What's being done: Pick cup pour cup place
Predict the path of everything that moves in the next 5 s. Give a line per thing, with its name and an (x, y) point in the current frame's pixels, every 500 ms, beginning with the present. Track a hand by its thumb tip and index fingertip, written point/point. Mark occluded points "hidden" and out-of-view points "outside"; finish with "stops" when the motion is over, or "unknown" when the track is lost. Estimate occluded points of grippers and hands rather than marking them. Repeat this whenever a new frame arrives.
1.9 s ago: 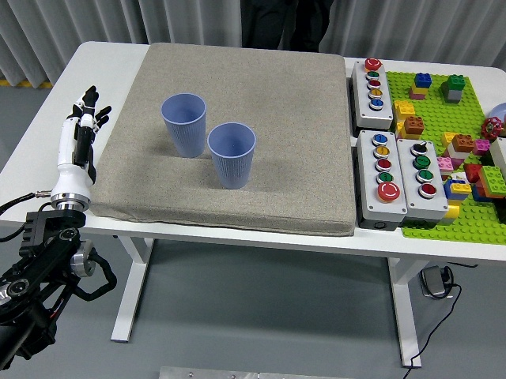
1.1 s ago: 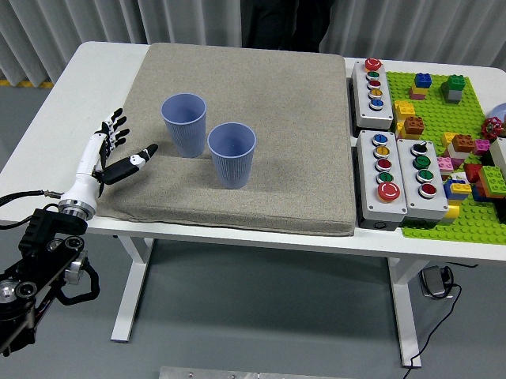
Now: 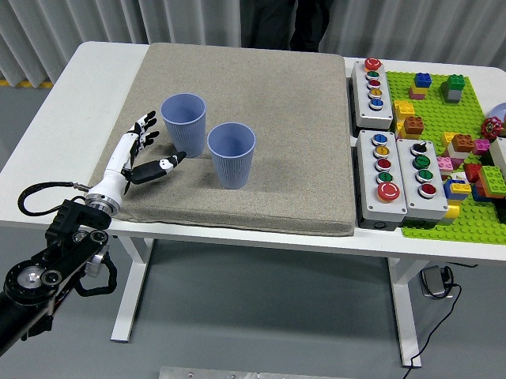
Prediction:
blue ribbed plastic cup: (185, 125) (185, 125) (185, 125) (185, 125) (186, 125) (185, 125) (187, 125) (190, 130) (186, 127) (184, 109) (187, 98)
white and black robot hand: (185, 154)/(154, 112) (193, 147)/(161, 106) (199, 142)/(167, 101) (202, 136)/(172, 95) (206, 133)/(175, 93) (206, 129)/(174, 92) (209, 129)/(180, 92) (212, 130)/(188, 104) (208, 128)/(184, 101) (208, 118)/(187, 81) (211, 119)/(196, 72)

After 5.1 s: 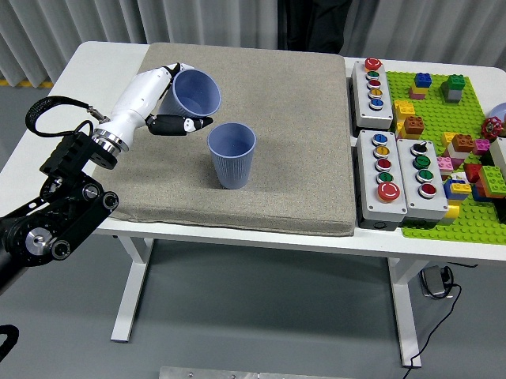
blue ribbed plastic cup: (188, 96) (194, 96) (198, 96) (201, 97) (200, 99) (200, 98) (199, 96) (198, 96) (199, 97) (202, 98) (204, 103)
white and black robot hand: (212, 120)/(198, 71) (212, 124)/(207, 70) (215, 126)/(213, 71) (217, 126)/(219, 72) (214, 128)/(219, 74) (214, 127)/(220, 74) (213, 125)/(220, 72) (211, 124)/(218, 71) (212, 125)/(221, 73) (214, 125)/(224, 74) (215, 131)/(226, 80)

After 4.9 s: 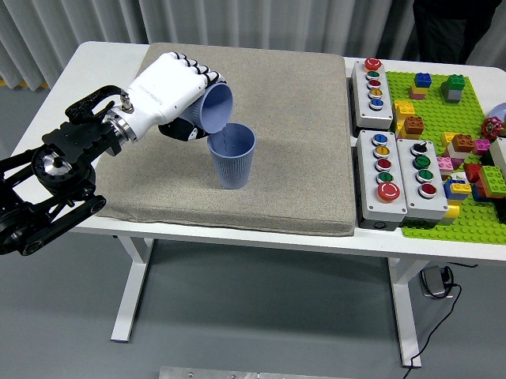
blue ribbed plastic cup: (204, 103) (205, 102) (206, 101) (206, 100) (208, 104) (207, 105) (206, 104) (201, 101) (194, 96) (183, 86) (172, 93)
white and black robot hand: (215, 131)/(226, 81) (215, 130)/(227, 80) (216, 129)/(228, 78) (216, 129)/(229, 78) (217, 132)/(230, 83) (217, 133)/(229, 84) (215, 132)/(229, 83) (211, 128)/(222, 77) (208, 126)/(212, 70) (207, 111)/(191, 58) (198, 99)/(169, 62)
human hand: outside (444, 2)/(438, 7) (393, 1)/(387, 5) (367, 15)/(361, 21) (361, 27)/(354, 33) (329, 33)/(324, 40) (323, 38)/(319, 46) (332, 36)/(328, 45) stops

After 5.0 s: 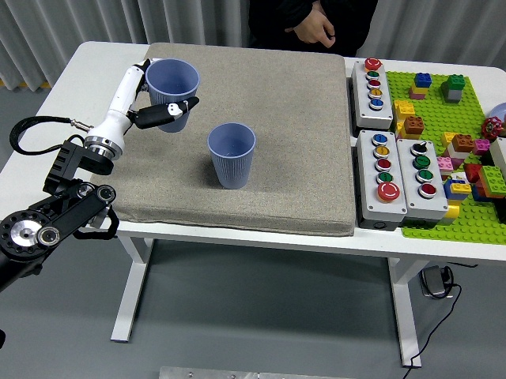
blue ribbed plastic cup: (172, 93) (168, 118) (166, 130) (166, 139) (167, 141) (169, 141) (170, 140) (170, 140) (166, 140) stops
white and black robot hand: (198, 99)/(169, 62) (193, 117)/(163, 92) (191, 130)/(161, 104) (191, 139)/(161, 113) (192, 142)/(161, 115) (194, 144)/(163, 112) (195, 143)/(166, 108) (195, 145)/(161, 112) (193, 149)/(152, 116) (180, 146)/(141, 109) (156, 119)/(116, 83)

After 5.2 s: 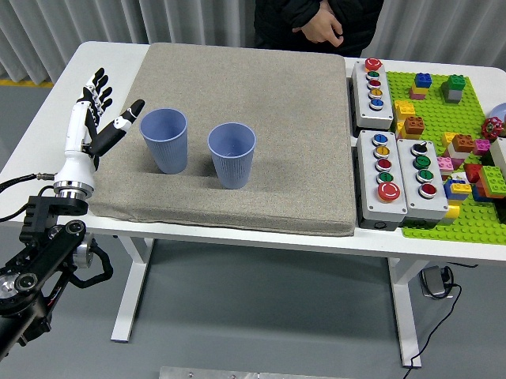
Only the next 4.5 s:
white and black robot hand: (143, 102)/(103, 69) (104, 69)/(104, 62) (91, 72)/(105, 67) (81, 81)/(100, 78) (82, 84)/(103, 81) (84, 81)/(105, 79) (86, 79)/(106, 77) stops
human hand: (342, 35)/(338, 46) (345, 35)/(341, 46) (351, 36)/(346, 47) (358, 38)/(354, 49) (363, 38)/(358, 50) (342, 33)/(340, 43) (299, 31)/(299, 44) (287, 34)/(289, 60) (285, 39)/(285, 66) (285, 39)/(285, 66)

